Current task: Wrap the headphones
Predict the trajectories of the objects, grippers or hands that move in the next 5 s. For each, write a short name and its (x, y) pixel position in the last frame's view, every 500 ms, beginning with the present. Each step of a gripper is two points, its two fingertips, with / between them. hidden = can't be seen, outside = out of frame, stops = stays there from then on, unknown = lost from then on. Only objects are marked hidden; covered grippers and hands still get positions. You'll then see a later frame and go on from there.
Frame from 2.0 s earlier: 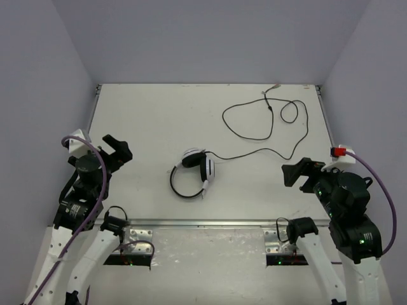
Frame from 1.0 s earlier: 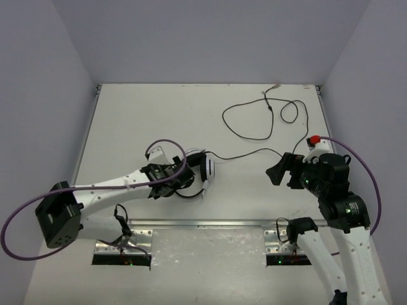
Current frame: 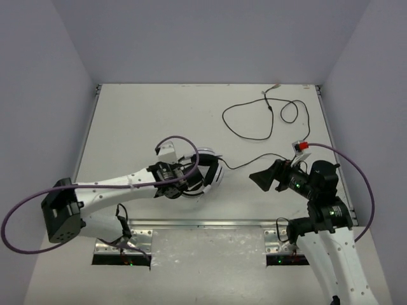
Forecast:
white and black headphones: (200, 172) (183, 160) (190, 156) (181, 138) (173, 128) (203, 161) (215, 179) (220, 192) (219, 189) (221, 189) (221, 164)
black headphone cable: (270, 125) (260, 125) (255, 130) (250, 132) (247, 131) (250, 129) (249, 134) (247, 141) (247, 140) (247, 141) (246, 135)
robot's left gripper: (172, 178)/(172, 178) (152, 150)/(152, 150) (157, 145)/(157, 145) (148, 132)/(148, 132) (135, 121)/(135, 121) (178, 137)/(178, 137) (206, 160)/(206, 161) (209, 161)/(209, 161) (206, 159)/(206, 160) (206, 158)/(206, 158) (197, 132)/(198, 132)
robot's right gripper: (250, 175)/(265, 172) (241, 178)/(249, 160) (227, 179)/(232, 157) (212, 189)/(214, 182) (222, 176)/(222, 176) (230, 154)/(230, 154) (235, 143)/(235, 143) (238, 132)/(238, 132) (244, 121)/(244, 121) (240, 127)/(240, 127) (225, 145)/(225, 145)

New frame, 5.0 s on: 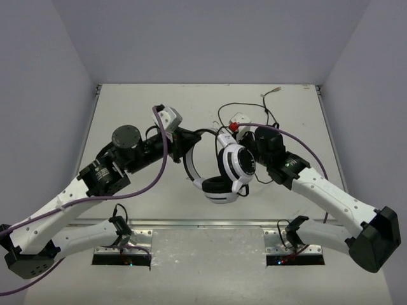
white and black headphones: (222, 166) (206, 106) (197, 46) (179, 79) (181, 111) (205, 147) (215, 154) (226, 164) (229, 149) (232, 94) (211, 49)
black headphone cable: (247, 136) (237, 121) (224, 124) (222, 137) (220, 141) (226, 138) (233, 135) (238, 134) (225, 133) (223, 121) (210, 115)
robot's left gripper: (199, 135)/(199, 135) (167, 90)/(167, 90) (162, 65)/(163, 65) (133, 79)/(133, 79) (153, 110)/(153, 110) (183, 138)/(183, 138) (192, 135)/(193, 135) (206, 142)/(206, 143) (201, 122)/(201, 123) (190, 77)/(190, 77) (166, 48)/(166, 48)
robot's right gripper: (226, 144)/(226, 144) (210, 165)/(210, 165) (209, 190)/(209, 190) (210, 196)/(210, 196) (206, 172)/(206, 172) (228, 123)/(228, 123) (255, 101)/(255, 101) (268, 87)/(268, 87) (233, 110)/(233, 110) (194, 140)/(194, 140) (201, 181)/(201, 181)

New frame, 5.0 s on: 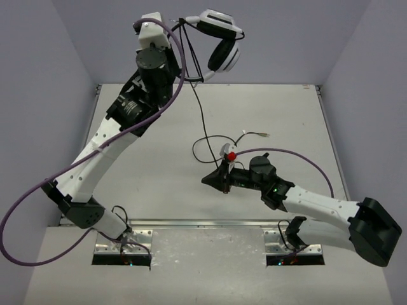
white and black headphones: (209, 44) (181, 72) (187, 135) (213, 156) (226, 162) (228, 156) (230, 116) (221, 37) (193, 55) (177, 70) (196, 117)
black headphone cable: (209, 115) (203, 131) (202, 160) (219, 163) (233, 149) (231, 148) (217, 139) (209, 100) (201, 117) (195, 128) (205, 144)
robot's left gripper: (165, 50)/(165, 50) (146, 73)/(146, 73) (161, 128)/(161, 128) (194, 133)/(194, 133) (207, 137)/(207, 137) (206, 134)/(206, 134) (191, 85)/(191, 85) (175, 40)/(175, 40) (170, 65)/(170, 65) (148, 79)/(148, 79) (167, 113)/(167, 113)
robot's right gripper: (201, 181)/(201, 181) (206, 192)/(206, 192) (210, 158)/(210, 158) (241, 110)/(241, 110) (263, 84)/(263, 84) (251, 95)/(251, 95) (208, 141)/(208, 141) (205, 169)/(205, 169) (209, 182)/(209, 182) (212, 186)/(212, 186) (212, 160)/(212, 160)

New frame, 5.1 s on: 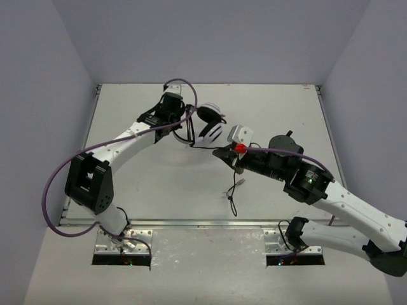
white and black headphones: (199, 125) (203, 131) (227, 160) (228, 169) (228, 159) (232, 123) (233, 89) (222, 98) (209, 109) (197, 115) (199, 135)
black headphone cable: (207, 146) (211, 146) (234, 141) (231, 141) (221, 140) (218, 131) (218, 123) (213, 130) (206, 137) (198, 141) (201, 150)
robot's left gripper: (171, 120)/(171, 120) (179, 126)/(179, 127) (196, 146)/(196, 146) (200, 150)/(201, 150) (192, 138)/(192, 138) (200, 100)/(201, 100) (188, 69)/(188, 69) (183, 83)/(184, 83) (173, 95)/(173, 95) (160, 111)/(161, 111) (168, 133)/(168, 133)
robot's right gripper: (213, 153)/(213, 153) (223, 129)/(223, 129) (253, 86)/(253, 86) (243, 87)/(243, 87) (230, 112)/(230, 112) (196, 140)/(196, 140) (195, 165)/(195, 165) (199, 171)/(199, 171) (199, 178)/(199, 178) (200, 186)/(200, 186) (209, 164)/(209, 164)

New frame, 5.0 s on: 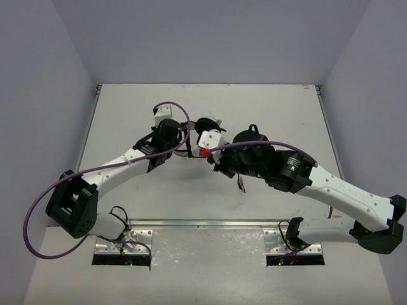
white and black headphones: (200, 137) (213, 161) (223, 166) (211, 170) (209, 176) (215, 175) (220, 151) (214, 136) (208, 130) (203, 120) (197, 114)
black headphone cable: (201, 151) (211, 163) (220, 163) (213, 166) (209, 168) (206, 162) (204, 145) (198, 137) (194, 134) (191, 132) (189, 131)
robot's left gripper: (168, 135)/(169, 135) (182, 146)/(183, 146) (202, 150)/(202, 150) (188, 148)/(189, 149) (195, 156)/(196, 157) (187, 143)/(188, 144) (178, 122)/(178, 122) (168, 116)/(169, 116) (163, 112)/(164, 112) (159, 107)/(160, 107) (158, 103)/(159, 103)
robot's right gripper: (209, 162)/(209, 162) (213, 128)/(213, 128) (229, 115)/(229, 115) (225, 126)/(225, 126) (220, 123)/(220, 123) (211, 137)/(211, 137) (205, 140)/(206, 138) (206, 147)/(207, 145) (205, 154)/(205, 153) (197, 173)/(198, 172) (186, 190)/(186, 189)

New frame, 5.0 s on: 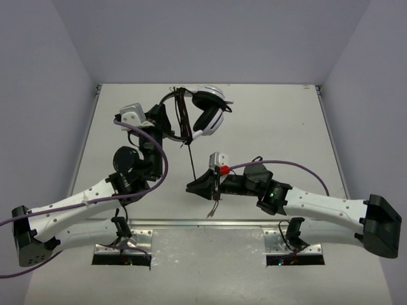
white and black headphones: (197, 114) (202, 129) (203, 139) (204, 149) (213, 166) (217, 174) (218, 179) (218, 179) (218, 176) (217, 166) (211, 148)
black headphone cable: (188, 130) (194, 141) (195, 146) (197, 150) (207, 162) (208, 170) (206, 174) (206, 171) (205, 165) (204, 156) (198, 141)
robot's left gripper: (158, 103)/(159, 103) (169, 118)/(170, 118) (170, 128)/(171, 128) (173, 134)/(174, 134) (200, 149)/(201, 150) (198, 156)/(198, 156) (197, 155)/(198, 155) (195, 155)/(196, 156) (193, 144)/(193, 145) (189, 138)/(189, 138) (175, 127)/(176, 127)
robot's right gripper: (186, 190)/(186, 189) (196, 183)/(196, 182) (212, 183)/(212, 182) (214, 167)/(214, 165) (215, 161)/(216, 158) (230, 145)/(231, 144) (237, 138)/(237, 138) (229, 142)/(230, 141) (221, 141)/(222, 140) (213, 153)/(214, 149) (212, 157)/(216, 147)

